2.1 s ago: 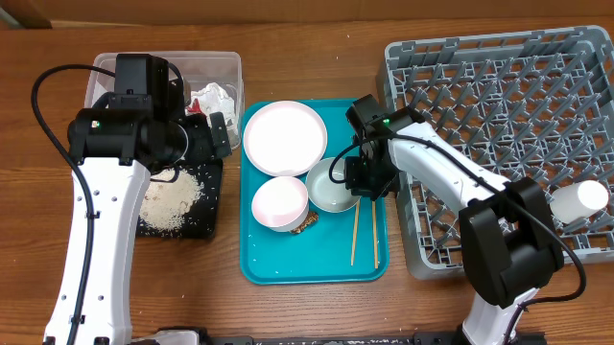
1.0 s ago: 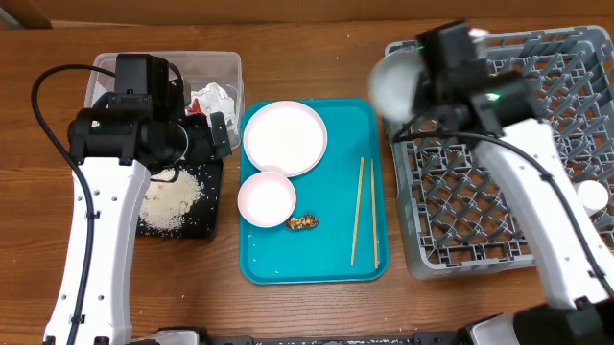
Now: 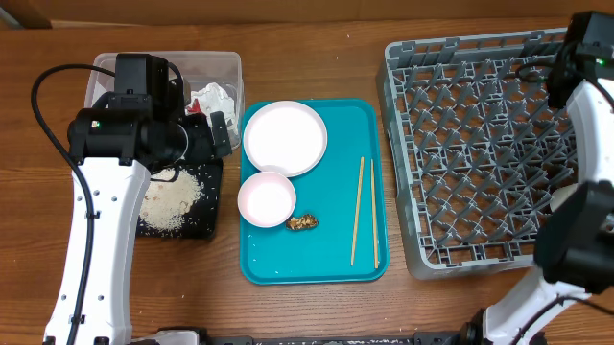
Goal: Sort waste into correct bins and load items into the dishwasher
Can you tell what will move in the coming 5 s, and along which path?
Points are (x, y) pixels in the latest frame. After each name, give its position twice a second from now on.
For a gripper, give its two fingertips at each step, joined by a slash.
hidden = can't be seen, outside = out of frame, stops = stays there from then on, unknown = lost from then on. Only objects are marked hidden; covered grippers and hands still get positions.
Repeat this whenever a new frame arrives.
grey bowl: hidden hidden (587, 100) (559, 107) (533, 119) stops
pink bowl: (267, 199) (267, 199) (267, 199) (267, 199) (267, 199) (267, 199) (267, 199) (267, 199) (267, 199) (278, 189) (324, 145)
robot's left gripper: (178, 154)/(228, 140) (178, 154)/(228, 140) (178, 155)/(228, 140) (178, 155)/(228, 140) (178, 154)/(228, 140) (168, 160)/(219, 144) (126, 177)/(175, 150) stops
robot's right gripper: outside (612, 117)/(612, 117) (579, 133)/(579, 133) (550, 133)/(559, 137) (452, 111)/(473, 120) (334, 154)/(357, 153) (297, 187)/(320, 183) (292, 198)/(308, 195) (290, 196)/(306, 194) (300, 198)/(300, 198) (346, 136)/(347, 136)

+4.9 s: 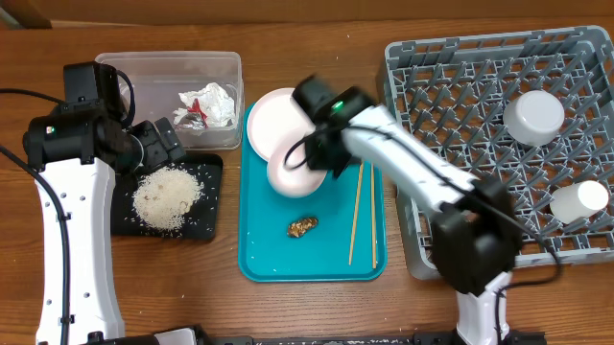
pink bowl: (296, 168) (436, 53) (579, 31) (543, 67) (521, 77) (494, 94) (476, 103) hidden (476, 103) stops
robot's left gripper: (126, 177)/(175, 150) (126, 176)/(175, 149) (126, 176)/(175, 149) (126, 176)/(175, 149) (126, 176)/(175, 149) (126, 176)/(175, 149) (126, 176)/(175, 149) (187, 161)/(238, 153) (272, 188)/(316, 201) (292, 213)/(315, 225) (300, 217)/(305, 219)
robot's right gripper: (328, 164)/(329, 164) (484, 57)/(484, 57) (591, 56)/(591, 56) (554, 84)/(555, 84) (527, 100)/(528, 100) (496, 118)/(499, 118) (469, 106)/(481, 111) (486, 118)/(509, 133) (517, 125)/(547, 152) stops

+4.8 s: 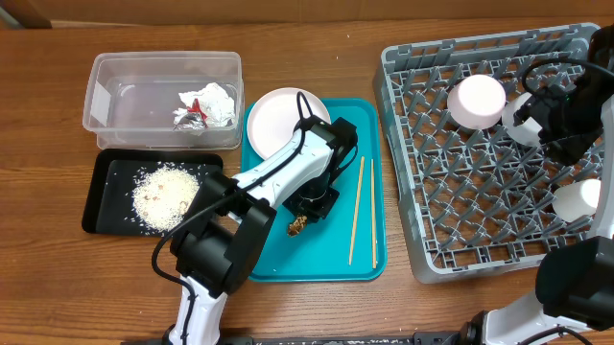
pink plate: (289, 127) (289, 127) (289, 127) (289, 127) (289, 127) (289, 127) (289, 127) (289, 127) (289, 127) (293, 132) (300, 142)
brown food scrap: (299, 223) (300, 224) (262, 184) (132, 175) (137, 205) (144, 206) stops
robot's left gripper: (297, 215)/(309, 221) (301, 217)/(302, 218) (260, 173)/(261, 173) (128, 167)/(129, 166) (133, 198)/(134, 198) (130, 206)/(144, 197) (129, 190)/(145, 179) (179, 186)/(212, 174) (185, 196)/(224, 185) stops
robot's right gripper: (516, 126)/(546, 153) (516, 126)/(546, 153) (516, 126)/(546, 153) (516, 126)/(547, 153) (516, 127)/(546, 154) (516, 127)/(546, 154) (485, 114)/(524, 140) (355, 89)/(398, 92) (313, 124)/(352, 125) (322, 141)/(341, 143) (335, 153)/(335, 153)

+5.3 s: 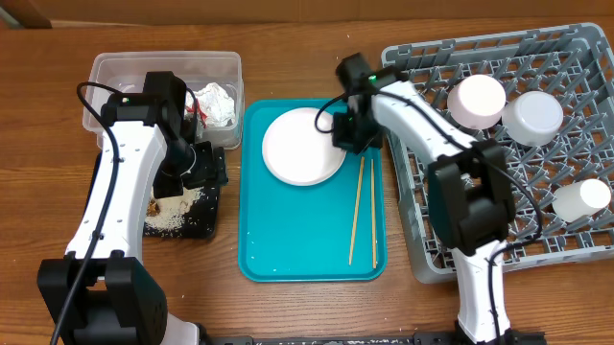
pink plate: (304, 147) (356, 75) (395, 79) (434, 83) (446, 89) stops
wooden chopstick: (356, 211) (356, 211) (356, 211) (356, 211) (356, 211) (356, 211) (356, 211) (355, 211) (353, 212) (360, 208) (395, 160)
robot's right gripper: (347, 147)/(347, 147) (436, 69)/(436, 69) (510, 79)/(510, 79) (479, 102)/(491, 106) (431, 90)/(466, 102) (354, 169)/(384, 172) (337, 208)/(366, 210) (348, 219)/(359, 220) (352, 220)/(354, 220) (356, 214)/(356, 214) (407, 163)/(407, 163)

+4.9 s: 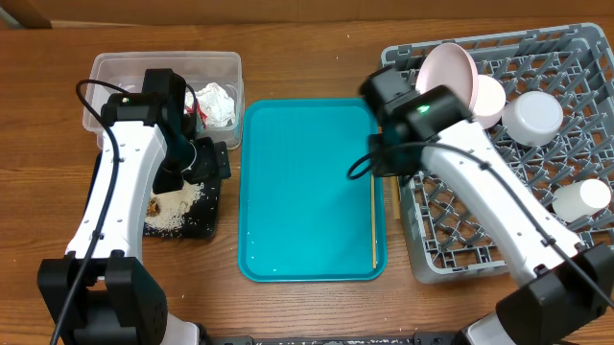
wooden chopstick: (389, 160) (426, 162) (422, 180) stops
wooden chopstick: (373, 214) (373, 214) (373, 214) (373, 214) (373, 214) (373, 214) (366, 215) (367, 212) (357, 182) (307, 148) (258, 144)
robot's right gripper: (398, 165)/(399, 165) (429, 171)/(429, 171) (421, 179)/(436, 177) (381, 146)/(403, 143) (355, 188)/(376, 187) (359, 210)/(381, 210) (365, 219)/(372, 219) (369, 223)/(369, 223) (378, 161)/(379, 161) (433, 142)/(435, 142) (365, 135)/(382, 131)

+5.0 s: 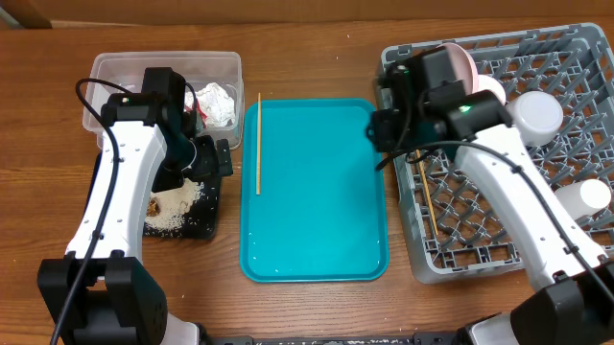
wooden chopstick: (258, 144) (261, 144) (258, 144) (255, 144) (253, 144) (253, 144) (253, 144) (253, 144) (261, 144) (281, 144) (301, 144)
robot's left gripper: (181, 186)/(229, 173) (173, 191)/(217, 177) (129, 202)/(174, 175) stops
robot's right gripper: (365, 135)/(382, 131) (324, 148)/(341, 144) (279, 141)/(303, 132) (268, 153)/(293, 143) (251, 155)/(251, 155) (242, 169)/(242, 169) (243, 174)/(243, 174) (246, 176)/(246, 176) (252, 182)/(252, 182) (260, 187)/(260, 187) (300, 170)/(300, 170)

